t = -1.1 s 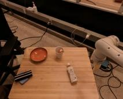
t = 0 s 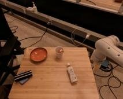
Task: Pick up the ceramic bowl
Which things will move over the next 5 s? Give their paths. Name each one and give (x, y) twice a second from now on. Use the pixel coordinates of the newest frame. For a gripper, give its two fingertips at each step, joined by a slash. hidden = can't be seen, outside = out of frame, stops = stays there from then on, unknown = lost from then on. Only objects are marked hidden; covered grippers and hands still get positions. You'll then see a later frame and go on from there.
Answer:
robot's right gripper: (95, 70)/(92, 59) (95, 70)/(92, 59) (95, 70)/(92, 59) (82, 62)/(80, 51) (71, 61)/(69, 50) (67, 61)/(64, 50) (56, 61)/(53, 51) (46, 63)/(41, 54) (46, 62)/(42, 53) (45, 61)/(41, 52) (45, 63)/(42, 56)

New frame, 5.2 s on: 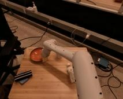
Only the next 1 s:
orange ceramic bowl: (39, 55) (37, 52) (37, 48)
robot's right gripper: (43, 62)/(41, 57) (40, 57)/(40, 57) (40, 53)/(40, 52)

